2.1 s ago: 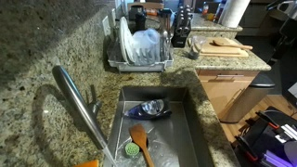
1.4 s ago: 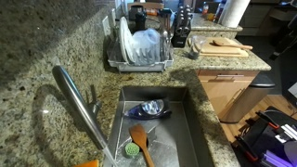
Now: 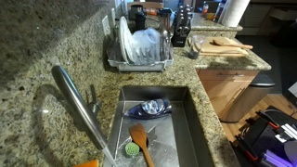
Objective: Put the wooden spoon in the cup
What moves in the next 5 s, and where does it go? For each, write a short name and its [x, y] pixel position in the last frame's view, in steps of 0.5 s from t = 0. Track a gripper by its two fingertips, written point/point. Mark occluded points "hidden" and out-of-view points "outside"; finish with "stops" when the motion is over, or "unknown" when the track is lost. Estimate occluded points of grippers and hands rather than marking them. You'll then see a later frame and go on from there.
wooden spoon: [230, 45] [230, 45] [230, 45] [230, 45] [230, 45] [230, 45] [230, 45] [230, 45] [231, 45] [232, 43] [233, 35]
gripper: outside/[293, 28] [288, 31]/[274, 24] [271, 40]/[259, 32] [266, 38]/[256, 29] [264, 47]/[256, 40] [262, 46]/[255, 40] [240, 42]/[237, 37] [238, 48]/[235, 43] [236, 50]/[233, 46] [236, 50]/[235, 48] [235, 48]/[234, 47]

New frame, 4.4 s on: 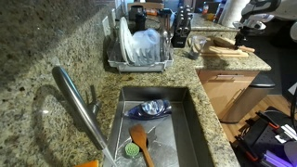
wooden spoon: [232, 45] [233, 36] [234, 28] [234, 20] [229, 13] [233, 2] [228, 2] [211, 4] [194, 6] [187, 6] [187, 6]
gripper: [236, 50]/[235, 47] [235, 49]/[235, 48] [234, 39]/[234, 38] [237, 25]/[237, 23] [227, 15]/[228, 14] outside outside outside outside outside outside

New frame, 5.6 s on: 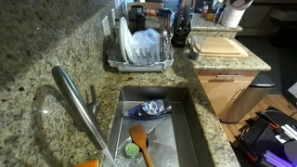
wooden spoon: [187, 6] [171, 3] [174, 6] [177, 9] [183, 8] hidden hidden hidden hidden hidden hidden
gripper: outside outside [171, 0]/outside [173, 4]/[174, 3] outside outside outside outside outside outside outside

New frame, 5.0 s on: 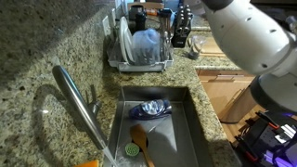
gripper: outside outside outside outside [208, 8]/[212, 8] [207, 18]/[211, 18] [208, 15]/[212, 15] [208, 12]/[212, 11] [208, 9]/[212, 9] [205, 8]/[210, 7] [194, 13]/[198, 13]

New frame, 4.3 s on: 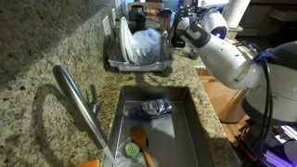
wooden spoon: hidden hidden hidden hidden hidden hidden hidden [207, 17] [205, 22] [204, 27] [200, 30]
gripper: [206, 8]/[210, 7] [195, 13]/[198, 12] [195, 13]/[199, 13] [198, 15]/[202, 14] [205, 4]/[209, 3] [205, 13]/[209, 12] [208, 19]/[212, 18] [206, 20]/[210, 19] [204, 24]/[208, 23] [202, 34]/[206, 33] [199, 33]/[208, 32]

